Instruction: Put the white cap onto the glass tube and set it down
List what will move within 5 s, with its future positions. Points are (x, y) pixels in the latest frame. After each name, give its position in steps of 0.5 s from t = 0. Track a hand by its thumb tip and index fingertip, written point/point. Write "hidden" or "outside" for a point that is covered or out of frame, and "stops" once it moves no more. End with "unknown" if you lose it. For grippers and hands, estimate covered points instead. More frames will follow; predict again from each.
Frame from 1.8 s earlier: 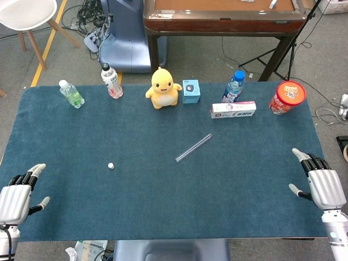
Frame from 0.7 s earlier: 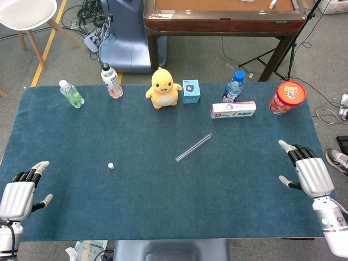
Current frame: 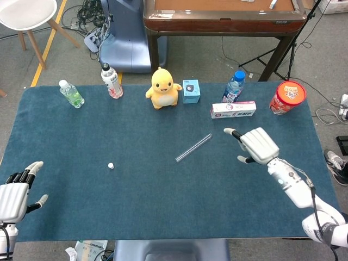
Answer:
clear glass tube: (194, 148) (194, 148) (194, 148) (194, 148) (194, 148) (194, 148) (195, 149) (194, 148) (205, 145) (225, 144) (234, 147)
left robot hand: (47, 196)/(42, 163) (44, 197)/(39, 164) (42, 197)/(36, 164) (41, 198)/(35, 165) (40, 199)/(34, 166) (40, 200)/(33, 167) (39, 200)/(32, 167) (41, 194)/(36, 161) (61, 176)/(63, 144) (89, 167)/(97, 147) (104, 166)/(112, 150)
right robot hand: (238, 157)/(225, 130) (214, 147)/(206, 135) (204, 149)/(197, 139) (197, 153)/(190, 145) (194, 153)/(188, 146) (194, 153)/(189, 147) (194, 154)/(190, 149) (193, 153)/(190, 147) (202, 149)/(200, 142) (221, 148)/(220, 141) (230, 151)/(230, 143)

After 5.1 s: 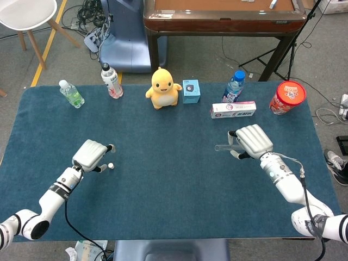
clear glass tube: (235, 147) (239, 148) (240, 150) (241, 150) (242, 150) (243, 151) (226, 151) (197, 152) (174, 153) (159, 154) (151, 155)
small white cap: (111, 166) (111, 166) (111, 166) (111, 166) (111, 166) (112, 166) (107, 161) (103, 155) (105, 152) (113, 150) (120, 151)
left robot hand: (106, 166)/(114, 151) (109, 169)/(115, 156) (109, 170)/(114, 159) (109, 169)/(113, 161) (110, 169)/(113, 162) (111, 169)/(114, 162) (106, 165)/(108, 158) (102, 159)/(103, 151) (103, 156)/(104, 148) (111, 155)/(113, 146) (119, 156)/(121, 147)
right robot hand: (232, 151)/(231, 144) (235, 152)/(234, 145) (237, 154)/(236, 146) (237, 154)/(237, 147) (238, 154)/(238, 146) (238, 154)/(238, 147) (220, 154)/(219, 147) (190, 155)/(189, 148) (167, 157)/(166, 149) (153, 158)/(153, 151) (146, 159)/(145, 152)

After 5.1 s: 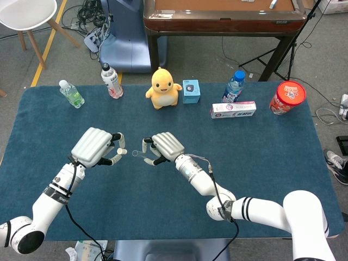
clear glass tube: (150, 155) (148, 155) (147, 155) (147, 156) (148, 157) (151, 157) (161, 156) (179, 154) (178, 154) (177, 154) (175, 153)
small white cap: (122, 152) (129, 154) (131, 154) (132, 155) (132, 156) (135, 160) (146, 163) (163, 161) (159, 160) (156, 161) (156, 164)
left robot hand: (120, 156)/(123, 147) (127, 157)/(130, 149) (130, 158)/(132, 150) (130, 159)/(133, 151) (131, 161)/(134, 153) (128, 162)/(135, 144) (117, 162)/(129, 130) (101, 164)/(110, 131) (98, 167)/(106, 133) stops
right robot hand: (145, 159)/(144, 152) (143, 159)/(142, 152) (142, 160)/(141, 152) (142, 161)/(141, 153) (144, 161)/(142, 154) (148, 161)/(146, 155) (161, 160)/(158, 154) (180, 158)/(177, 152) (178, 158)/(175, 152) (174, 158)/(172, 152) (172, 157)/(168, 149)

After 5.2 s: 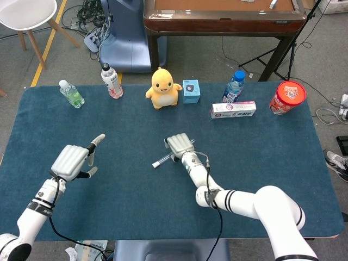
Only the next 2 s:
left robot hand: (96, 168)/(104, 135) (76, 162)/(78, 128) (56, 169)/(52, 135) (53, 183)/(46, 149) (59, 187)/(52, 153)
right robot hand: (172, 156)/(167, 147) (203, 144)/(198, 132) (254, 151)/(250, 137) (280, 170)/(278, 158) (289, 178)/(288, 166)

